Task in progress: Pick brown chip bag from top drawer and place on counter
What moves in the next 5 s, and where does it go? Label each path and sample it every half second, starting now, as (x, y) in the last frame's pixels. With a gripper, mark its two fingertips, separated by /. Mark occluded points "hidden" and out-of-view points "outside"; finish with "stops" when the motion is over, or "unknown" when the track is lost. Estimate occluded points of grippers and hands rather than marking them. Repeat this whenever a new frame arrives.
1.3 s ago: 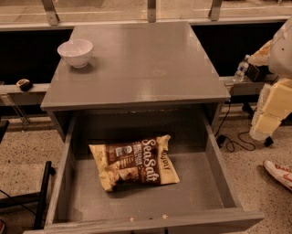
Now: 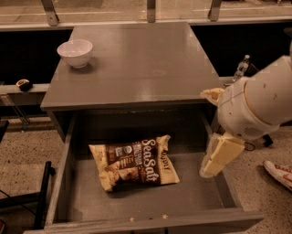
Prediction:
brown chip bag: (134, 163) (134, 163) (134, 162) (134, 161) (134, 161) (133, 163) (129, 167) (125, 171) (128, 162) (137, 145) (150, 127)
robot gripper: (205, 175)/(201, 95) (187, 178)/(182, 102) (166, 192)/(161, 125) (150, 203)/(145, 145) (153, 194)/(150, 136) (152, 186)/(150, 132) (139, 186)/(136, 141) (127, 185)/(124, 152) (131, 171)/(128, 150) (140, 151)/(139, 138) (154, 129)/(152, 119)

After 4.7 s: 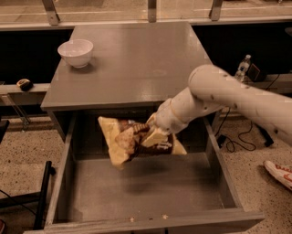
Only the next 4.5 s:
brown chip bag: (140, 139) (152, 124) (157, 121) (161, 114) (167, 100) (164, 73) (161, 46) (163, 48) (163, 61) (163, 61)
robot gripper: (143, 144)/(143, 133) (156, 126)/(155, 116) (162, 122)/(160, 111) (165, 116)/(163, 105) (167, 101)/(166, 90) (164, 74)/(162, 64) (160, 48)/(159, 38) (161, 48)/(161, 34) (160, 56)/(162, 28) (161, 61)/(170, 18)

